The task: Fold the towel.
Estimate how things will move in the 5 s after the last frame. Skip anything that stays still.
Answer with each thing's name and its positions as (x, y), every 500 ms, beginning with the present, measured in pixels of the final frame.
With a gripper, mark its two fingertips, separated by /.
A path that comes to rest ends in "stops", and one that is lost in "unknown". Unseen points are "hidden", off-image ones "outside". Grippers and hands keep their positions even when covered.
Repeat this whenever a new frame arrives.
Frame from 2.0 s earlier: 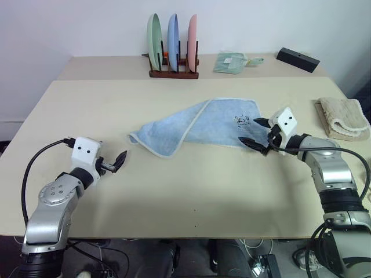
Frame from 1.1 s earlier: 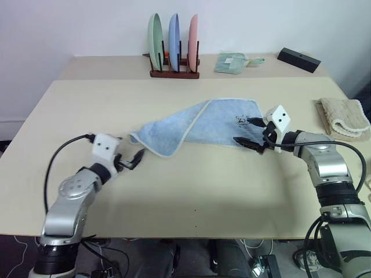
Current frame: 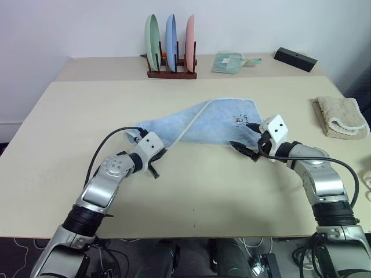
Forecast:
light blue towel: (203, 126) (188, 136) (177, 140) (176, 140) (176, 131) (179, 121) (179, 133) (180, 144) (177, 146) stops
left gripper: (165, 148)/(167, 149) (117, 156)/(119, 158) (100, 157)/(103, 159) (102, 161)/(105, 162) (99, 138)/(102, 140) (94, 109)/(96, 111) (95, 128)/(98, 130) (97, 146)/(99, 148) (94, 142)/(103, 146) (89, 140)/(108, 147) (83, 124)/(110, 135)
right gripper: (245, 125)/(230, 141) (249, 113)/(232, 133) (242, 112)/(233, 134) (232, 117)/(229, 132) (232, 106)/(232, 109) (247, 91)/(247, 94) (250, 110)/(250, 113) (253, 129)/(254, 132) (246, 124)/(246, 132) (245, 112)/(242, 131) (262, 128)/(249, 145)

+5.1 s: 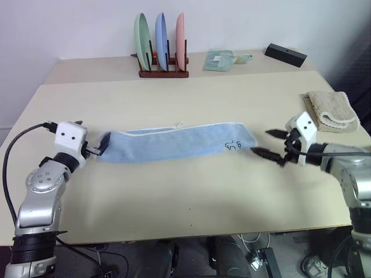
light blue towel: (176, 143) (176, 143) (174, 144) (180, 144) (200, 145) (203, 147) (202, 147) (202, 146) (202, 146) (202, 146) (172, 146)
left gripper: (82, 121)/(110, 132) (99, 133)/(123, 142) (143, 136)/(164, 155) (163, 144)/(181, 164) (156, 136)/(175, 154) (152, 135)/(171, 151) (151, 139)/(171, 154) (150, 142)/(167, 155) (150, 145)/(161, 153) (150, 148)/(154, 152) (117, 139)/(119, 141)
right gripper: (265, 131)/(250, 148) (249, 146)/(239, 151) (239, 141)/(238, 143) (241, 135)/(240, 138) (239, 134)/(239, 136) (220, 148)/(218, 153) (224, 139)/(219, 150) (224, 129)/(223, 135) (219, 129)/(214, 143) (213, 128)/(205, 152) (213, 131)/(203, 156)

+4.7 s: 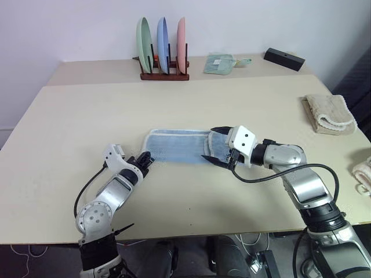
light blue towel: (201, 147) (152, 146) (172, 149) (173, 150) (172, 150) (172, 149) (171, 150) (171, 151) (168, 151) (167, 151) (267, 135)
left gripper: (148, 152)/(150, 153) (97, 131)/(99, 133) (190, 144)/(191, 145) (187, 138)/(201, 152) (152, 130)/(158, 136) (149, 135)/(151, 137) (159, 146)/(160, 148) (143, 147)/(145, 148) (143, 150)/(145, 152) (151, 158)/(153, 160) (163, 148)/(165, 150)
right gripper: (210, 129)/(201, 155) (214, 131)/(205, 157) (217, 133)/(207, 158) (219, 136)/(209, 159) (208, 138)/(204, 146) (189, 133)/(188, 135) (178, 143)/(177, 145) (195, 145)/(185, 151) (190, 146)/(183, 151) (179, 151)/(178, 152) (279, 134)/(277, 136)

